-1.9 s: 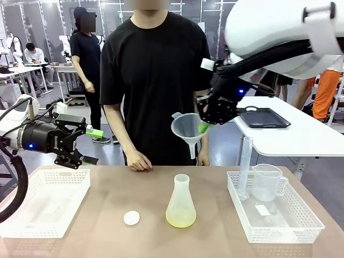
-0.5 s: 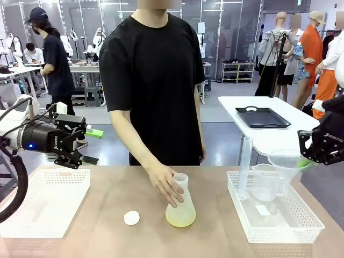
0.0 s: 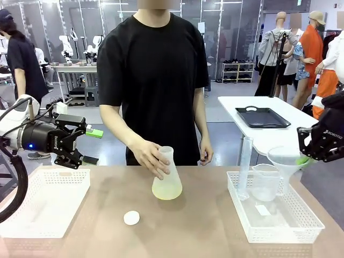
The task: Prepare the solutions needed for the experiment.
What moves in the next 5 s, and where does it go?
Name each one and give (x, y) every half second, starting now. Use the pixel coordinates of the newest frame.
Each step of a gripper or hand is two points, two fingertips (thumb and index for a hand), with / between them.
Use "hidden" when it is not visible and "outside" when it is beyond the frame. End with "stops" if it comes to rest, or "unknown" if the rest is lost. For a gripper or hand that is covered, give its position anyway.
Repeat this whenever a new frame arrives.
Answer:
translucent plastic funnel: (286, 165) (274, 184) (263, 189) (263, 208) stops
conical flask with yellow liquid: (167, 176) (170, 167) (164, 161) (169, 156) (162, 155) (156, 154) (155, 155) (156, 155) (156, 165) (156, 190) (156, 204)
white screw cap: (132, 218) (132, 218) (132, 218) (132, 213) (141, 175) (149, 137) (151, 130) (151, 131) (152, 141) (154, 165) (155, 179)
hand on the left: (162, 148)/(169, 163) (163, 139)/(171, 151) (151, 137)/(145, 161) (139, 209)/(134, 218) (150, 169)/(139, 179) (162, 129)/(145, 141) (160, 123)/(144, 134) (155, 125)/(142, 136) (153, 135)/(144, 147) (156, 158)/(149, 171) (154, 167)/(148, 176)
hand on the right: (202, 159)/(204, 163) (180, 146)/(190, 153) (159, 145)/(170, 153) (161, 142)/(173, 148) (159, 139)/(164, 147) (158, 135)/(155, 145) (158, 135)/(154, 145) (159, 135)/(155, 145) (166, 139)/(164, 147) (185, 147)/(186, 153) (195, 153)/(198, 157)
robot's right gripper: (300, 166)/(299, 166) (283, 182)/(282, 181) (272, 187)/(268, 186) (277, 193)/(265, 187) (278, 194)/(264, 187) (278, 194)/(264, 187) (274, 185)/(260, 178) (247, 157)/(236, 146) (231, 153)/(223, 138) (223, 155)/(217, 131) (222, 154)/(219, 129)

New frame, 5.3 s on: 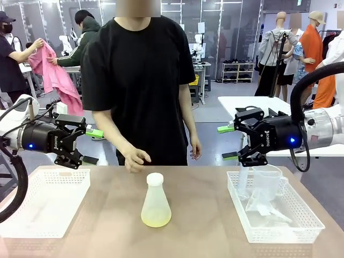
translucent plastic funnel: (264, 210) (264, 210) (264, 210) (264, 210) (263, 207) (260, 192) (256, 145) (254, 116) (265, 111) (267, 113) (267, 113)
white perforated plastic basket: (273, 207) (273, 207) (273, 207) (273, 207) (271, 205) (264, 191) (253, 145) (250, 118) (259, 112) (262, 114) (262, 114)
clear graduated cylinder: (245, 169) (245, 169) (245, 169) (245, 169) (243, 167) (240, 156) (235, 122) (233, 99) (245, 95) (250, 101) (250, 101)
clear measuring cup with handle: (267, 183) (267, 183) (267, 183) (267, 183) (266, 181) (262, 171) (252, 133) (247, 109) (257, 102) (262, 108) (262, 108)
hand on the left: (150, 160)/(143, 162) (154, 156)/(156, 159) (177, 154)/(180, 156) (221, 171)/(225, 177) (252, 194)/(259, 205) (257, 197)/(262, 207) (246, 141)/(251, 149) (250, 114)/(257, 120) (260, 109)/(266, 115) (261, 114)/(266, 121) (256, 122)/(259, 130)
hand on the right: (193, 155)/(196, 158) (191, 151)/(193, 155) (198, 147)/(201, 150) (224, 149)/(227, 152) (235, 152)/(239, 155) (233, 148)/(239, 152) (231, 120)/(236, 124) (233, 99)/(238, 103) (246, 94)/(249, 98) (248, 100)/(251, 104) (238, 104)/(241, 107)
robot's left gripper: (103, 137)/(99, 161) (103, 137)/(99, 161) (108, 141)/(104, 160) (119, 156)/(113, 153) (126, 149)/(119, 147) (126, 150)/(120, 147) (129, 158)/(130, 145) (133, 162)/(136, 147) (132, 162)/(135, 147) (140, 172)/(146, 156) (142, 185)/(148, 169)

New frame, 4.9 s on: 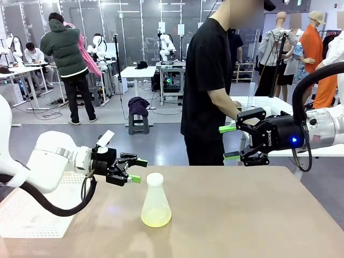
conical flask with yellow liquid: (156, 204) (156, 204) (156, 204) (156, 204) (156, 204) (156, 204) (155, 204) (154, 203) (153, 202) (149, 184) (124, 154)
white screw cap: (155, 179) (155, 179) (155, 179) (155, 179) (155, 179) (155, 179) (154, 178) (153, 177) (153, 176) (149, 158) (122, 127)
hand on the left: (258, 120)/(261, 128) (250, 130)/(252, 138) (249, 135)/(250, 145) (248, 139)/(249, 148) stops
robot's left gripper: (142, 182)/(148, 166) (143, 189)/(150, 174) (146, 193)/(154, 177) (153, 196)/(162, 180) (158, 196)/(167, 181) (160, 194)/(168, 180) (164, 192)/(168, 184) (167, 189)/(169, 187) (167, 188)/(169, 186) (164, 171)/(166, 167) (142, 138)/(144, 135)

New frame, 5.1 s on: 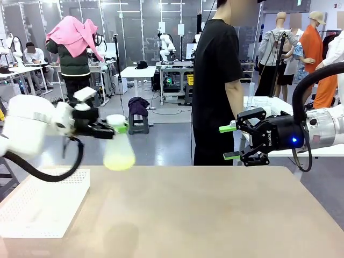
conical flask with yellow liquid: (118, 147) (62, 133) (45, 145) (44, 150) (45, 157) (48, 174) (49, 190) (49, 193) (51, 195) stops
white screw cap: (116, 120) (53, 105) (33, 118) (31, 125) (34, 131) (41, 150) (44, 166) (43, 170) (45, 171) stops
robot's left gripper: (132, 131)/(134, 128) (72, 113)/(74, 111) (53, 126)/(55, 123) (51, 132)/(53, 129) (52, 134)/(54, 131) (59, 165)/(63, 161) (56, 179)/(61, 175) (56, 182)/(61, 178) (52, 185)/(63, 176) (43, 187)/(60, 173) (41, 185)/(60, 170)

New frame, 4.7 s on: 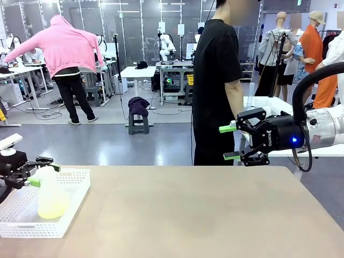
robot's left gripper: (41, 185)/(59, 170) (42, 186)/(60, 171) (42, 186)/(60, 171) (30, 192)/(52, 177) (6, 176)/(28, 162) outside/(18, 133) (16, 126)/(37, 137) (17, 125)/(40, 138) (26, 127)/(45, 146) (34, 123)/(49, 149) (32, 123)/(48, 149)

